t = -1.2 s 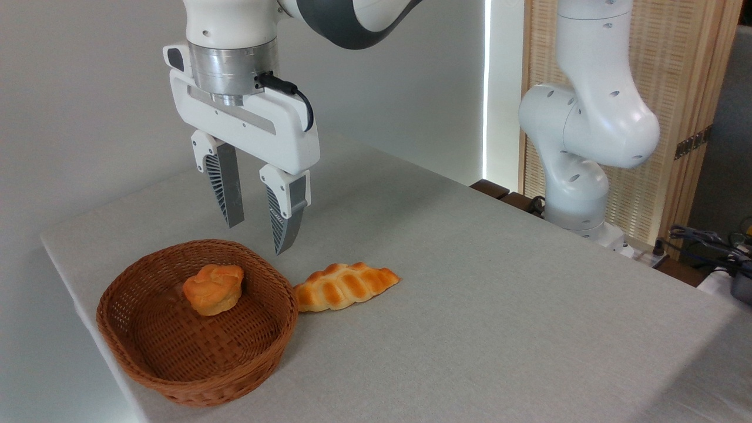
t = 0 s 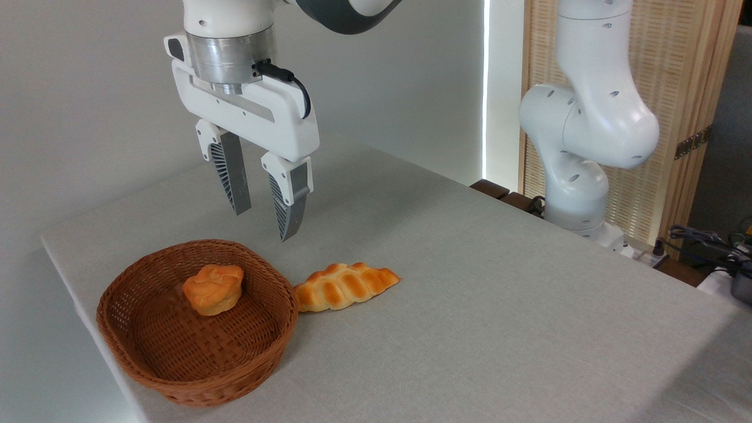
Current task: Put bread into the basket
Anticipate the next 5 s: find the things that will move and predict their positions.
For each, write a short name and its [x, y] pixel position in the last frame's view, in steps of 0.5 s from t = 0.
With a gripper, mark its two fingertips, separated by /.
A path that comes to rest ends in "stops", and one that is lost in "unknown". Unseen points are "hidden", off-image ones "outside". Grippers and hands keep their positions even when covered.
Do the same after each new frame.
long striped croissant: [343, 287] [343, 287] [343, 287] [343, 287] [343, 287] [343, 287] [346, 251] [271, 255] [207, 267] [203, 293] [217, 321]
white gripper with grey fingers: [242, 213]/[287, 240] [243, 216]/[288, 241] [272, 239]/[312, 267] [315, 261]/[338, 291] [332, 278]/[348, 307] [334, 285]/[344, 306] [335, 246]/[345, 265] [260, 249]/[276, 267] [196, 257]/[220, 279] [184, 255]/[216, 288] [197, 223]/[229, 257]

